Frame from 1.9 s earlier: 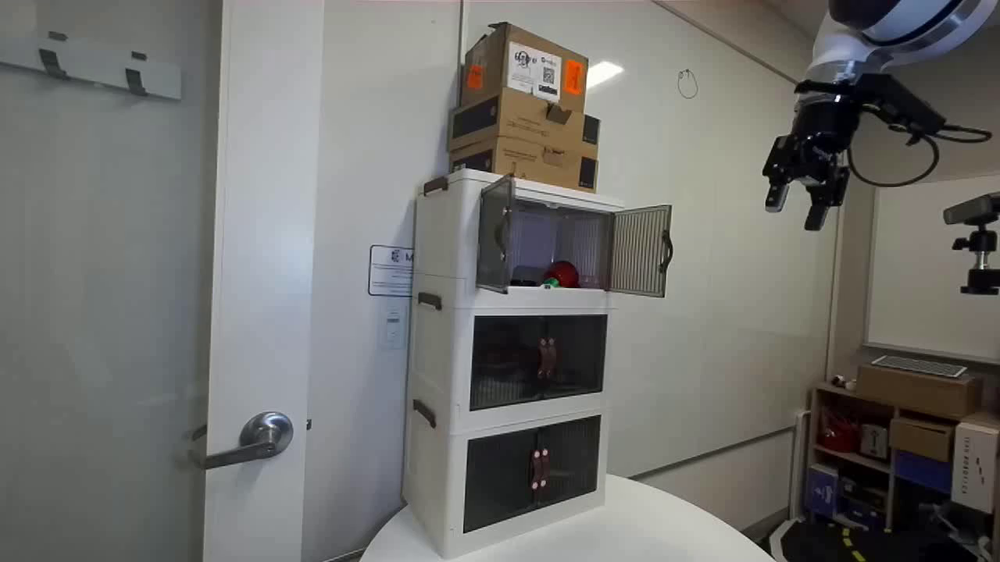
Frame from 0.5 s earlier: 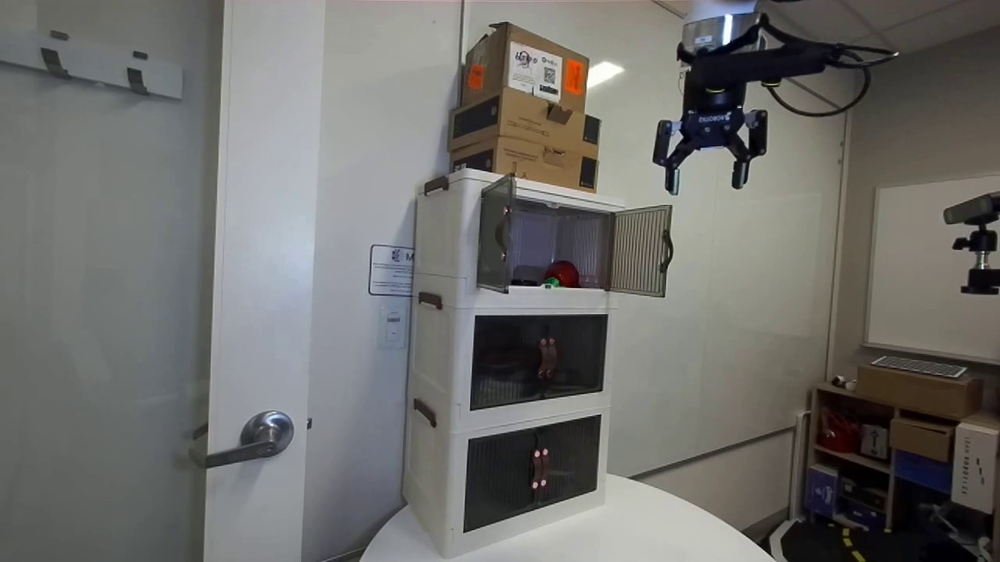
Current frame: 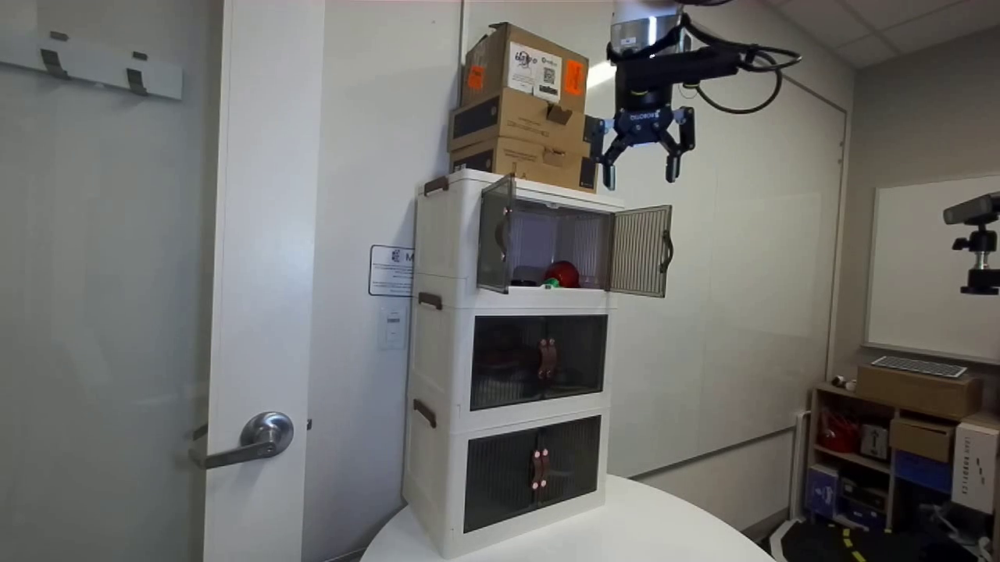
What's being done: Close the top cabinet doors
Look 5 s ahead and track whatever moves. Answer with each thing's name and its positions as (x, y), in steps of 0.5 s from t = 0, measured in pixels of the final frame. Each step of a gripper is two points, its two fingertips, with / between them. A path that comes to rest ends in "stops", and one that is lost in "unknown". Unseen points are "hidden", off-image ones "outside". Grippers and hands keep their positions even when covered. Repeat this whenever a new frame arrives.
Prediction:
translucent ribbed cabinet door: (495, 234) (495, 234) (495, 234) (495, 234) (495, 234) (495, 234) (498, 235) (518, 239) stops
gripper: (667, 181)/(612, 188) (609, 169)/(555, 171) (552, 177)/(526, 177) (503, 189)/(503, 189) (469, 219)/(469, 219) (465, 226)/(465, 226) (485, 230)/(485, 230) (521, 229)/(521, 229) (498, 244)/(498, 244) (484, 258)/(484, 258) (596, 219)/(596, 219)

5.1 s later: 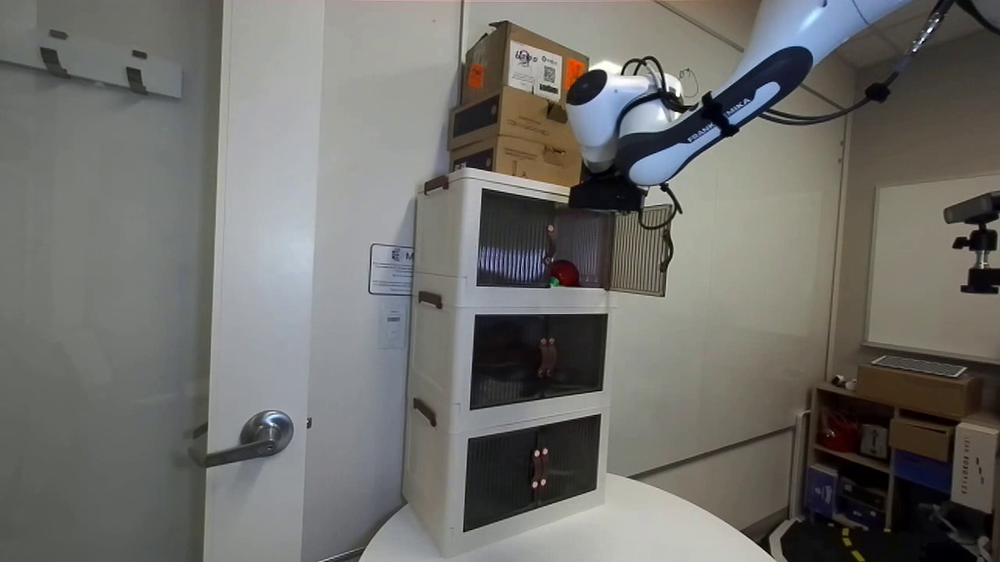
translucent ribbed cabinet door: (641, 251) (647, 253) (647, 253) (647, 253) (647, 253) (647, 253) (647, 253) (647, 253) (647, 253) (632, 251) (609, 248)
gripper: (623, 211)/(623, 211) (657, 213)/(657, 213) (666, 198)/(666, 198) (732, 186)/(732, 186) (766, 193)/(766, 193) (766, 211)/(766, 211) (754, 225)/(754, 225) (737, 251)/(737, 251) (733, 262)/(733, 262) (668, 252)/(668, 252) (604, 229)/(604, 229)

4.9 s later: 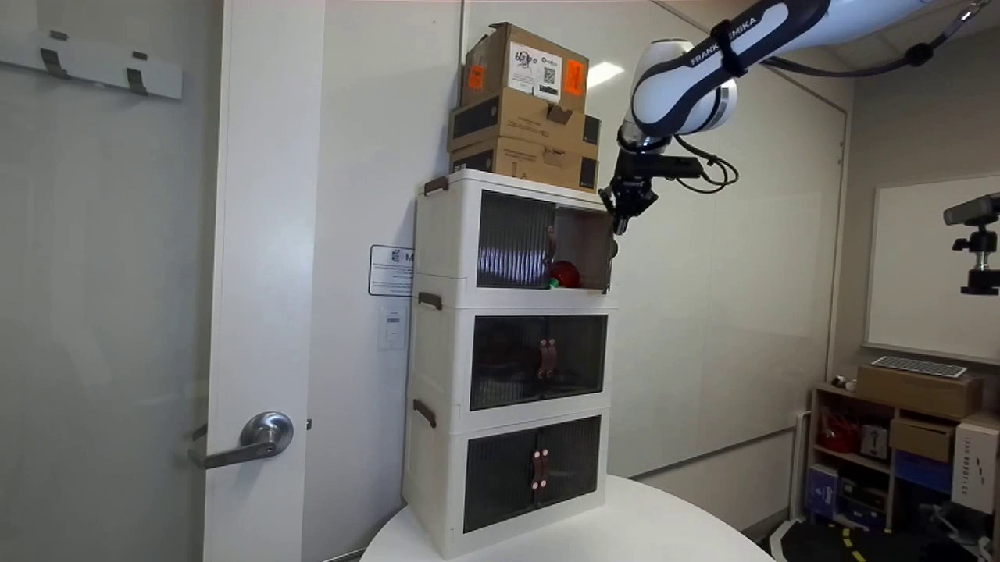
translucent ribbed cabinet door: (609, 248) (609, 248) (609, 248) (607, 248) (605, 248) (589, 248) stops
gripper: (618, 233)/(618, 233) (597, 231)/(597, 231) (659, 233)/(659, 233) (659, 236)/(659, 236) (617, 240)/(617, 240) (573, 220)/(573, 220) (579, 223)/(579, 223) (586, 228)/(586, 228) (581, 236)/(581, 236) (572, 244)/(572, 244) (569, 245)/(569, 245)

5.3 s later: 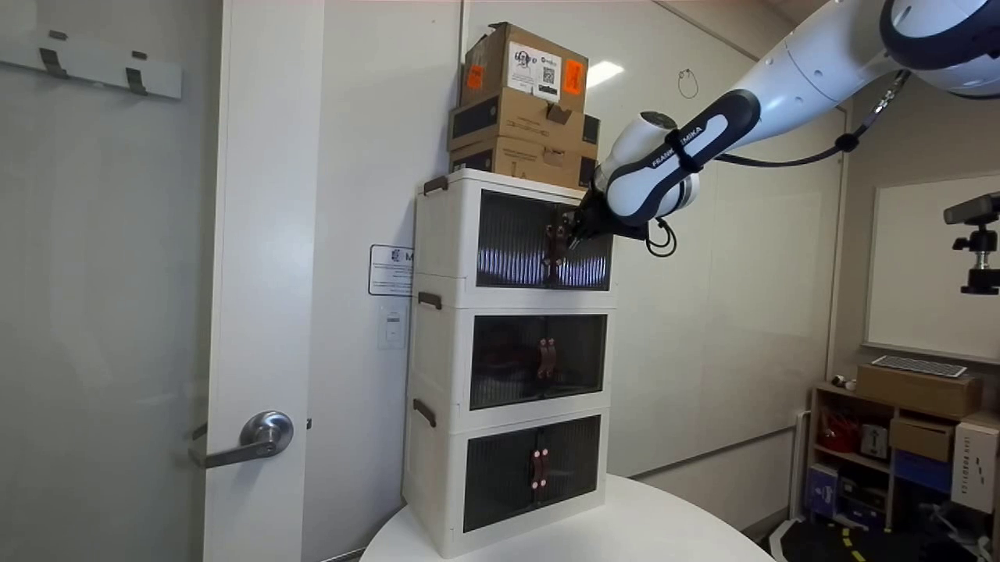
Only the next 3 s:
gripper: (569, 246)/(569, 246) (579, 249)/(570, 248) (640, 245)/(609, 248) (681, 256)/(644, 266) (712, 260)/(684, 266) (748, 231)/(731, 230) (760, 219)/(736, 211)

